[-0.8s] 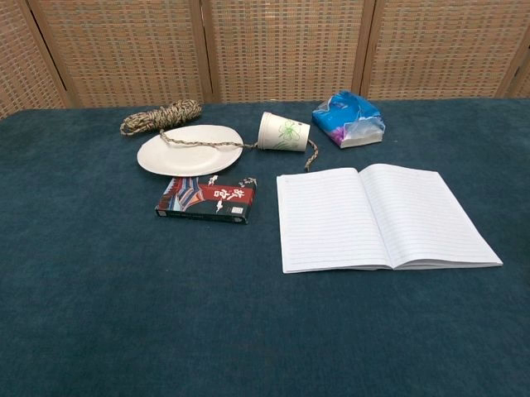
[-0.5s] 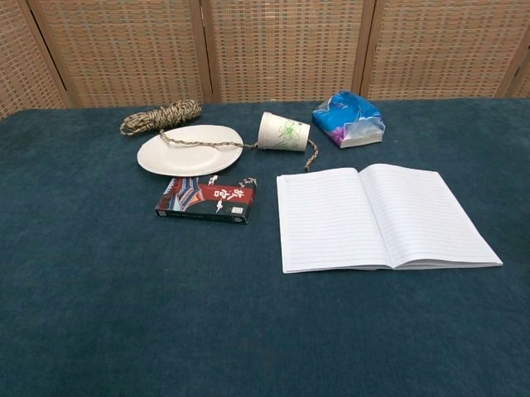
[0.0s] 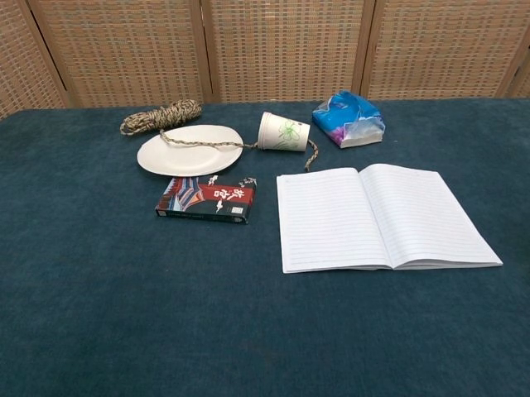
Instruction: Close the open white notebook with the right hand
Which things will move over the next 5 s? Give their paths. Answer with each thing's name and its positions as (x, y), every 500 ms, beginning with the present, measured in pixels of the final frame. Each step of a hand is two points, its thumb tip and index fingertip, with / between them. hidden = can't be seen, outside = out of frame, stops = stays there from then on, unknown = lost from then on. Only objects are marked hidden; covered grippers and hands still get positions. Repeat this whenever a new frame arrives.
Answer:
white notebook with yellow spine: (379, 219) (379, 219) (379, 219) (379, 219) (379, 219) (379, 219) (379, 219) (379, 219) (379, 219) (379, 219) (383, 208)
right robot hand: outside outside outside (384, 234)/(347, 138) (355, 247)/(319, 157) (341, 257)/(307, 174) (338, 266)/(305, 185) (336, 272)/(303, 192) (338, 272)/(304, 194) (339, 273)/(307, 196) (341, 248)/(313, 185)

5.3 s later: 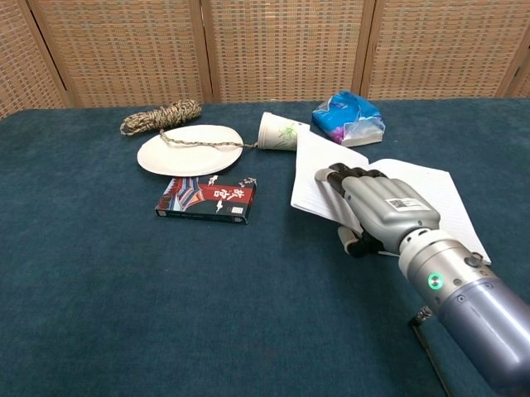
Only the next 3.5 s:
white notebook with yellow spine: (386, 200) (399, 187) (415, 183) (428, 181) (432, 187) (443, 200) (442, 205) (442, 205)
right robot hand: (342, 230)/(317, 176) (364, 207)/(350, 151) (397, 183)/(391, 117) (422, 181)/(423, 112) (433, 190)/(438, 122) (459, 183)/(459, 110) (479, 218)/(458, 115) outside

